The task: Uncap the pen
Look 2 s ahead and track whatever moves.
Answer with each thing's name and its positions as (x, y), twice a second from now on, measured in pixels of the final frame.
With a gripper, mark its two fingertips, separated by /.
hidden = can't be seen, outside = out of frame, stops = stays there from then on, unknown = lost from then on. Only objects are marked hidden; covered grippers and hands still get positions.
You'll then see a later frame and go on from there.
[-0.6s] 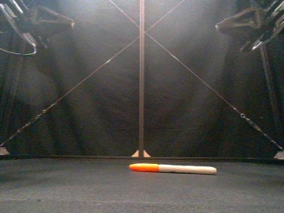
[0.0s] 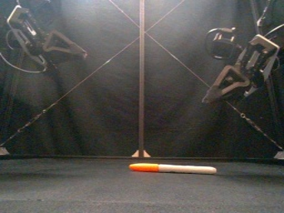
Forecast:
white marker with orange cap: (173, 169) (173, 169) (172, 169) (159, 139) (150, 126)
robot's left gripper: (79, 56)/(77, 52) (81, 65)/(77, 58) (81, 67)/(76, 60) (99, 82)/(96, 74) (115, 104)/(113, 96)
robot's right gripper: (206, 96)/(201, 110) (194, 137)/(189, 146) (197, 154)/(193, 157) (175, 123)/(174, 125) (166, 113)/(166, 115)

